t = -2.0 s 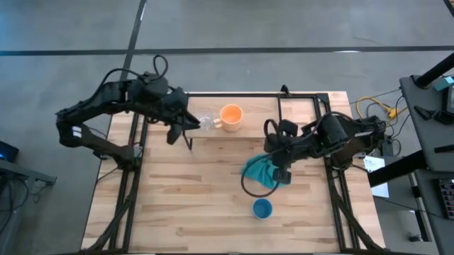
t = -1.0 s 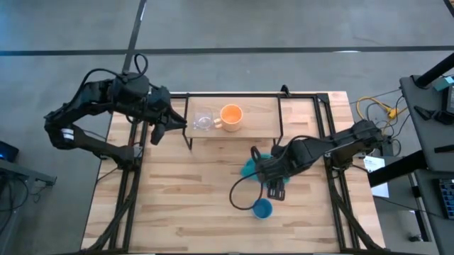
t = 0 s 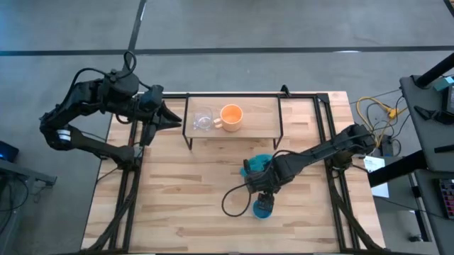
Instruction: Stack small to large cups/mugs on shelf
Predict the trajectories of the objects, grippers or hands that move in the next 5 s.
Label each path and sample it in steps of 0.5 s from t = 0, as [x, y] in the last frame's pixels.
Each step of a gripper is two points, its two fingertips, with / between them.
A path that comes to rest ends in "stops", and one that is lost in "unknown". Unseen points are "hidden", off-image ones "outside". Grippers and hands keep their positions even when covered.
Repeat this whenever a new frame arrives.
blue plastic cup: [262, 209] [262, 209] [260, 210] [263, 192] [254, 155] [256, 123] [260, 114] [264, 118] [263, 118] stops
robot's left gripper: [180, 120]/[180, 123] [180, 120]/[180, 123] [181, 120]/[180, 123] [181, 120]/[180, 123] [182, 120]/[182, 123] [182, 120]/[182, 123] [184, 118]/[184, 121] [185, 118]/[185, 121] [188, 118]/[188, 121] stops
robot's right gripper: [263, 200]/[266, 190] [261, 204]/[264, 195] [260, 201]/[261, 199] [265, 189]/[265, 189] [259, 145]/[259, 145] [264, 113]/[264, 113] [267, 104]/[267, 104] [271, 108]/[271, 108] [271, 108]/[271, 108] [266, 109]/[266, 109] [262, 108]/[262, 108]

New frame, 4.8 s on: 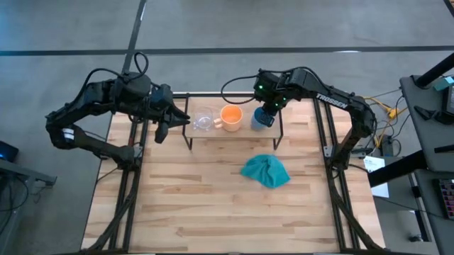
robot's left gripper: [189, 117]/[189, 120] [189, 117]/[189, 120] [189, 117]/[189, 120] [189, 117]/[189, 120] [189, 117]/[189, 120] [190, 117]/[189, 120] [190, 117]/[189, 120] [187, 116]/[187, 120] [172, 116]/[172, 119] [157, 119]/[157, 122] [150, 127]/[149, 130]
robot's right gripper: [265, 111]/[265, 110] [261, 108]/[262, 108] [261, 106]/[261, 105] [261, 105]/[261, 104] [260, 104]/[260, 104] [260, 107]/[261, 103] [259, 105]/[261, 100] [262, 87]/[266, 83] [275, 96]/[278, 92] [297, 116]/[297, 110] [287, 144]/[287, 137]

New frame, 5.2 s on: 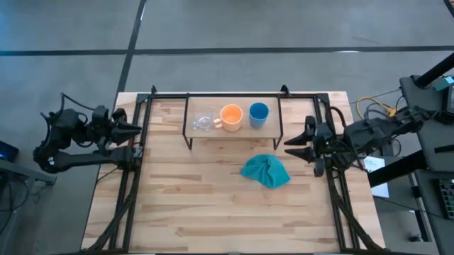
robot's left gripper: [146, 129]/[145, 131] [147, 135]/[146, 137] [160, 137]/[159, 139] [166, 141]/[166, 143] [169, 142]/[168, 144] [172, 144]/[172, 146] [173, 145]/[173, 147] stops
robot's right gripper: [284, 150]/[284, 144] [284, 157]/[283, 151] [284, 159]/[282, 154] [281, 163]/[280, 159] [281, 165]/[280, 161] [281, 165]/[280, 161] [280, 165]/[279, 162] [280, 165]/[280, 162] [287, 160]/[285, 157] [295, 154]/[293, 151] [296, 153]/[294, 151]

